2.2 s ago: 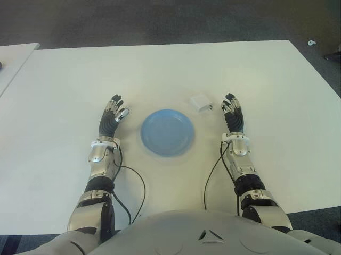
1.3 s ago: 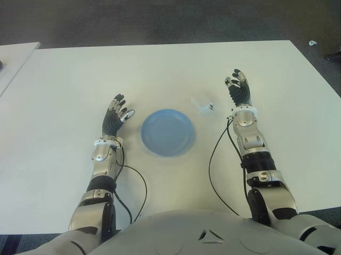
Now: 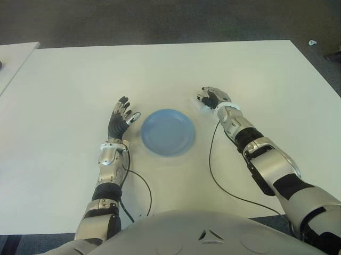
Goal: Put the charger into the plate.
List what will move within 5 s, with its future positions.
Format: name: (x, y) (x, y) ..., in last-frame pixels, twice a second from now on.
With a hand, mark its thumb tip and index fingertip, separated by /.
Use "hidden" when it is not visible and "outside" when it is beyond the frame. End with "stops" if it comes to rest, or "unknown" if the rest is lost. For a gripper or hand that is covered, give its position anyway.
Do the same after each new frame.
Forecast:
right robot hand: (197, 97)/(202, 88) (195, 99)/(202, 89) (193, 101)/(201, 90) (196, 102)/(203, 90) (200, 102)/(205, 89) (201, 100)/(205, 87) (203, 97)/(204, 82) (204, 93)/(204, 78) (199, 91)/(199, 77) (195, 94)/(199, 81) (196, 98)/(201, 86)

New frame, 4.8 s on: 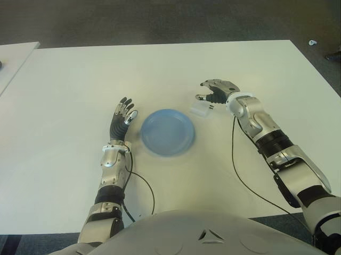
right robot hand: (196, 97)/(201, 84) (196, 101)/(201, 89) (196, 104)/(201, 93) (196, 108)/(199, 97) (195, 110)/(198, 98) (194, 111)/(196, 98) (195, 111)/(196, 97) (195, 111)/(195, 96) (195, 111)/(195, 97) (196, 114)/(195, 100) (197, 117)/(196, 103)

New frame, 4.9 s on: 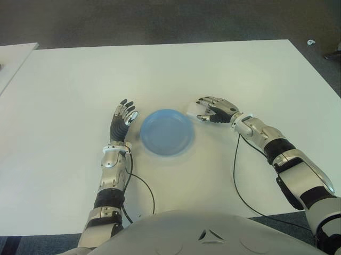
right robot hand: (197, 116)/(196, 103) (196, 118)/(196, 103) (196, 120)/(196, 103) (195, 122)/(196, 104) (195, 124)/(196, 104) (197, 125)/(196, 104) (198, 126)/(197, 105) (200, 125)/(199, 105) (201, 125)/(201, 106) (201, 125)/(204, 107) (202, 125)/(206, 107)

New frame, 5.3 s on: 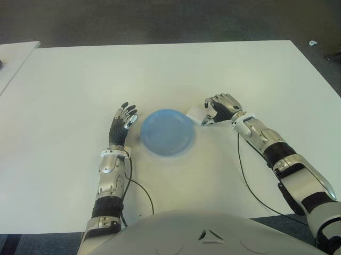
right robot hand: (202, 124)/(206, 107) (202, 124)/(206, 108) (202, 124)/(207, 108) (203, 124)/(205, 109) (202, 123)/(202, 106) (202, 122)/(202, 105) (202, 121)/(203, 105) (201, 120)/(204, 105) (200, 119)/(203, 102) (199, 117)/(202, 100) (196, 126)/(195, 106)

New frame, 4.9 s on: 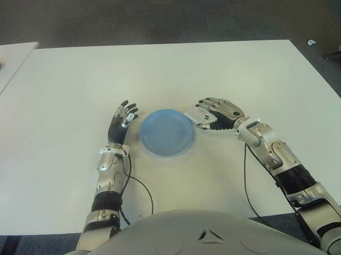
white charger: (195, 115) (195, 115) (195, 115) (195, 115) (195, 116) (196, 116) (198, 117) (202, 118) (207, 119) (212, 120) (215, 122)
right robot hand: (197, 125)/(196, 106) (194, 131)/(191, 109) (192, 135)/(189, 114) (192, 138)/(189, 117) (193, 140)/(189, 118) (194, 141)/(190, 119) (197, 142)/(193, 120) (202, 143)/(197, 121) (208, 143)/(203, 121) (213, 143)/(208, 121) (216, 145)/(212, 123)

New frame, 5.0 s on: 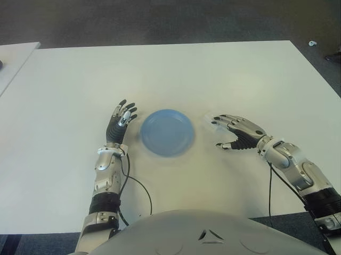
white charger: (215, 122) (218, 123) (219, 124) stops
right robot hand: (216, 145)/(212, 123) (219, 146)/(214, 124) (218, 135)/(218, 111) (216, 121)/(222, 96) (213, 112)/(222, 86) (203, 111)/(214, 94) (198, 117)/(210, 103) (199, 121)/(209, 109) (200, 125)/(210, 111) (202, 124)/(213, 110) (206, 121)/(217, 105)

